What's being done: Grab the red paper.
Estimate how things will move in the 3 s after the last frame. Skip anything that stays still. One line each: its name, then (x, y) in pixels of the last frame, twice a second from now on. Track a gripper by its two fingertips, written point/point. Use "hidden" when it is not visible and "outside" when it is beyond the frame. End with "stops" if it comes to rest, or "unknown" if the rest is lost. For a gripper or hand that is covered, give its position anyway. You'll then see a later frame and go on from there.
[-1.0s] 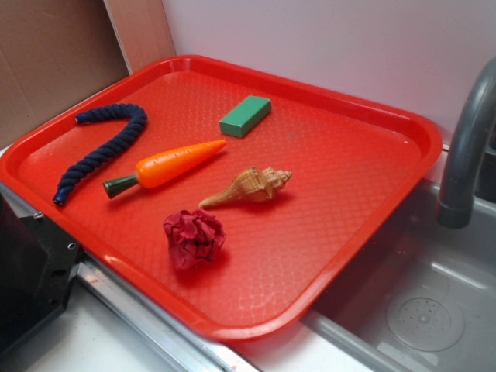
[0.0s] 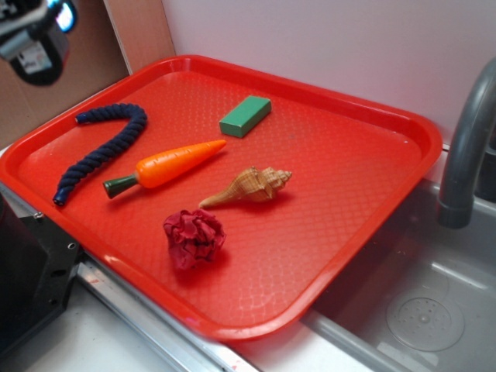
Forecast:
crumpled red paper: (195, 238) (195, 238) (195, 238) (200, 238) (210, 238) (178, 221) (129, 119)
robot's right gripper: (80, 37)/(70, 71) (153, 111)/(98, 151) (180, 174)/(142, 225) (210, 231)/(178, 286) (227, 234)/(206, 276) (198, 220)/(184, 260) (149, 120)/(163, 150)

